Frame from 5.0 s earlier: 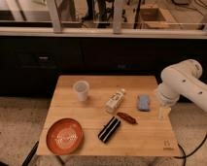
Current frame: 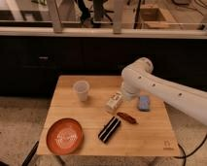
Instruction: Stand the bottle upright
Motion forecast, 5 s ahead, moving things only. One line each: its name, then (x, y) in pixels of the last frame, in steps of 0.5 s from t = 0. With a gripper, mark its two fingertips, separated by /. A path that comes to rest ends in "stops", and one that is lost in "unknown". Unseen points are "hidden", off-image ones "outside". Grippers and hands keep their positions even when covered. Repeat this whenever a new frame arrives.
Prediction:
robot's right gripper: (125, 104)/(124, 103) (124, 104)/(123, 102) (123, 103)/(123, 102) (123, 103)/(122, 101) (122, 102)/(122, 101) (122, 101)/(122, 100) (122, 100)/(121, 99) (121, 99)/(120, 97) (121, 97)/(120, 96) (120, 96)/(120, 95) (120, 95)/(119, 94)

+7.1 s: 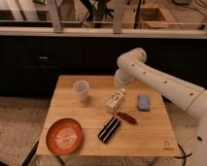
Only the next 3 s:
robot's right gripper: (120, 95)/(114, 86) (123, 96)/(106, 86) (124, 96)/(107, 87) (127, 98)/(109, 91) (128, 106)/(110, 99) (126, 105)/(112, 100) (123, 105)/(114, 101)

